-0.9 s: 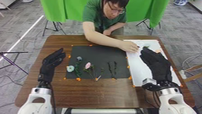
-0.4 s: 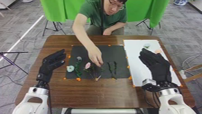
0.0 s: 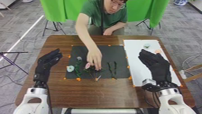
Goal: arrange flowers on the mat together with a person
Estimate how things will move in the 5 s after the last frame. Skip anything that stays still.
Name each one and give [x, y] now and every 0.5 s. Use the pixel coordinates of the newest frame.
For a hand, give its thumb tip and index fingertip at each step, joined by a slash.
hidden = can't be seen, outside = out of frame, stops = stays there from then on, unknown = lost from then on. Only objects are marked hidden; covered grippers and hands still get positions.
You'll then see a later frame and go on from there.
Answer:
peach flower head: [158, 52] [158, 52] [158, 52] [158, 52] [158, 52] [159, 53] [151, 49] [127, 52] [114, 57] [112, 61] [110, 63]
left robot hand: [59, 59]/[59, 49] [53, 61]/[52, 53] [54, 61]/[52, 53] [55, 61]/[54, 54] [57, 62]/[56, 54] [58, 62]/[57, 54] [58, 62]/[57, 54] stops
right robot hand: [139, 57]/[142, 49] [140, 56]/[143, 49] [157, 42]/[159, 35] [158, 47]/[161, 40] [158, 51]/[160, 44] [157, 55]/[158, 48] [150, 50]/[151, 45] [126, 52]/[125, 48] [114, 57]/[113, 52] [112, 59]/[111, 53] [120, 43]/[120, 37]
human hand on the left: [100, 66]/[98, 69] [85, 20]/[82, 22] [100, 22]/[98, 24] [100, 22]/[98, 24] [100, 22]/[99, 24] [100, 18]/[98, 21] [99, 18]/[97, 21] [100, 18]/[98, 21] stops

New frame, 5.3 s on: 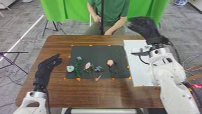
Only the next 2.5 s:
pale blue flower head: [147, 46] [147, 46] [147, 46] [138, 52] [129, 59] [120, 65]
left robot hand: [60, 62]/[59, 54] [63, 61]/[63, 53] [66, 60]/[66, 52] stops
right robot hand: [128, 27]/[130, 20] [132, 42]/[135, 35] [137, 57]/[140, 50] [136, 58]/[139, 51] [135, 58]/[137, 52] [134, 59]/[136, 53]
human hand on the left: [101, 19]/[99, 22] [119, 27]/[121, 28] [136, 35]/[142, 35] [136, 34]/[142, 33] [136, 32]/[141, 31] [136, 30]/[141, 29]

